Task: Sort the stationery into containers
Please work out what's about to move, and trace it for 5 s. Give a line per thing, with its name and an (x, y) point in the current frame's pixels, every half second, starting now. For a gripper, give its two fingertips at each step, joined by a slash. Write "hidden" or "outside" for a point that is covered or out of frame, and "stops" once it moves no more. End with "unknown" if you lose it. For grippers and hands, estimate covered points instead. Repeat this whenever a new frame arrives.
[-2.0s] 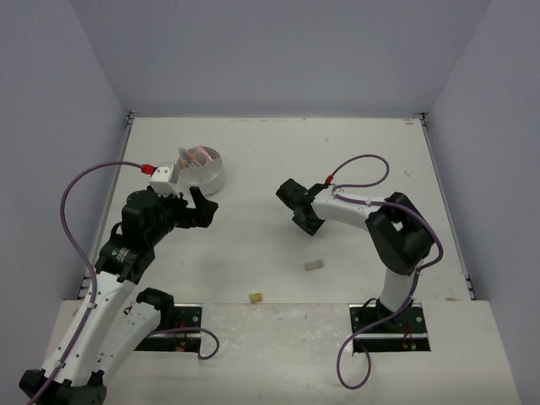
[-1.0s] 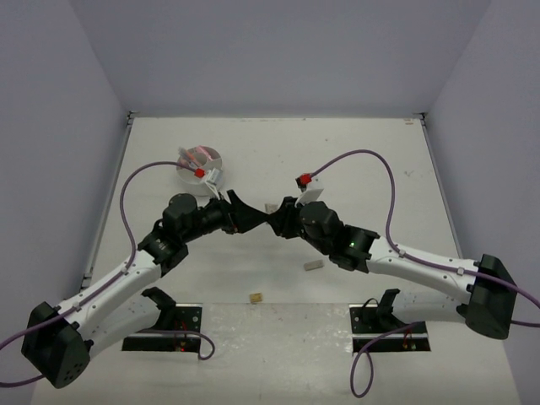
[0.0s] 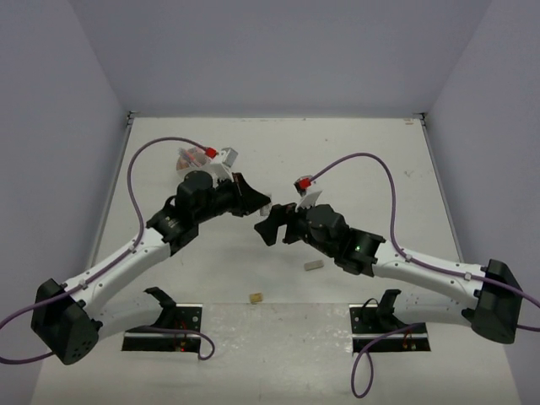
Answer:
white eraser: (266, 206) hidden hidden hidden hidden (214, 176) stops
grey rectangular eraser: (314, 265) (314, 265) (314, 265) (314, 265) (314, 265) (314, 265) hidden hidden (305, 264) hidden (283, 244)
robot's left gripper: (266, 197)/(268, 198) (223, 155)/(225, 157) (219, 153)/(221, 155) (214, 161)/(219, 165) (214, 154)/(226, 163) (170, 148)/(205, 155) (189, 193)/(218, 202) (196, 200)/(224, 210) (198, 201)/(225, 210) (227, 211)/(246, 212) (272, 230)/(280, 232)
robot's right gripper: (256, 225)/(281, 217) (308, 213)/(334, 211) (311, 219)/(336, 216) (309, 221)/(334, 217) (305, 223)/(332, 220) (304, 251)/(333, 250) (297, 271)/(323, 266) (294, 266)/(317, 262) (304, 262)/(307, 261) (289, 262)/(292, 260) (282, 243)/(285, 241)

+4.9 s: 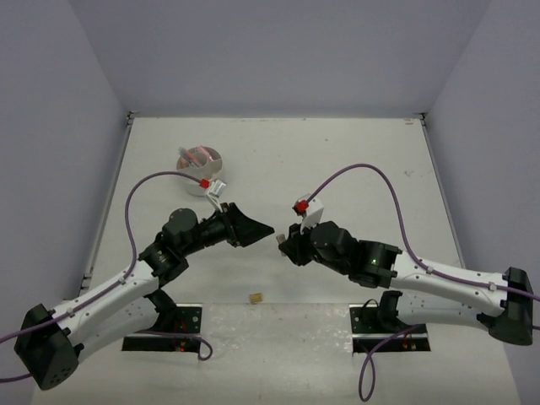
robot's left gripper: (265, 227)/(273, 229) (286, 232)/(292, 234) (292, 230)/(293, 231) (201, 158)/(203, 157) (167, 165)/(169, 163) (177, 169)/(178, 168) (179, 176)/(192, 156) (164, 165)/(180, 146) (178, 189)/(204, 186) (180, 200)/(207, 200) (187, 201)/(212, 203)
robot's right gripper: (281, 245)/(284, 243) (288, 241)/(291, 239) (284, 243)/(298, 235) (299, 241)/(327, 234) (308, 246)/(335, 240) (307, 249)/(333, 242) (298, 257)/(325, 248) (266, 281)/(287, 268) (252, 305)/(263, 284) (255, 299)/(258, 290) (261, 289)/(263, 284)

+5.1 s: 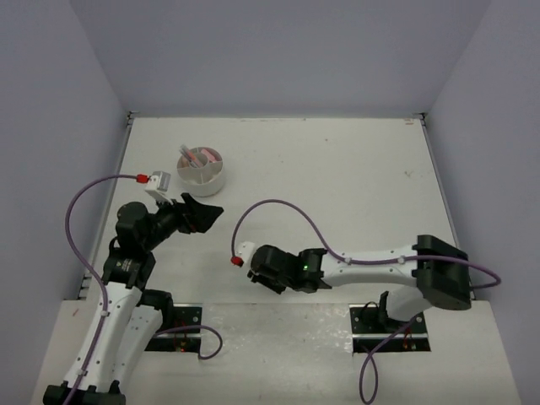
small yellow eraser: hidden (271, 251) (281, 239) hidden hidden hidden hidden hidden hidden hidden hidden
robot's left gripper: (201, 206)/(221, 208) (257, 227)/(265, 230) (274, 235)/(280, 237) (281, 236)/(282, 236) (277, 224)/(278, 224) (195, 172)/(196, 171) (169, 172)/(170, 171) (184, 168)/(185, 167) (183, 172)/(193, 162) (189, 175)/(211, 166) (152, 195)/(184, 190)
robot's right gripper: (266, 281)/(268, 277) (271, 253)/(274, 249) (278, 242)/(282, 238) (278, 242)/(282, 238) (268, 246)/(292, 227) (279, 237)/(306, 222) (284, 240)/(311, 226) (284, 240)/(311, 226) (284, 240)/(311, 226) (304, 229)/(334, 223) (371, 200)/(404, 204)

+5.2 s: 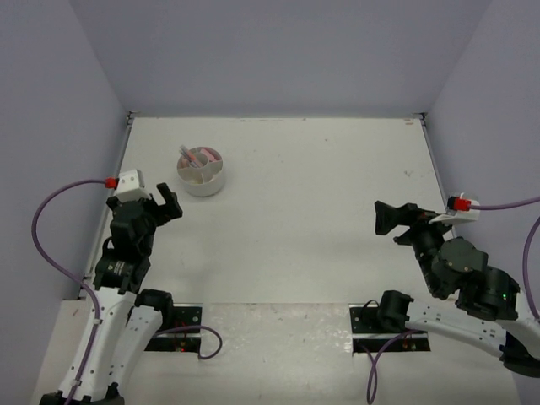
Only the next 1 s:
robot's left gripper: (141, 202)/(173, 194) (130, 200)/(162, 190) (126, 201)/(159, 190)

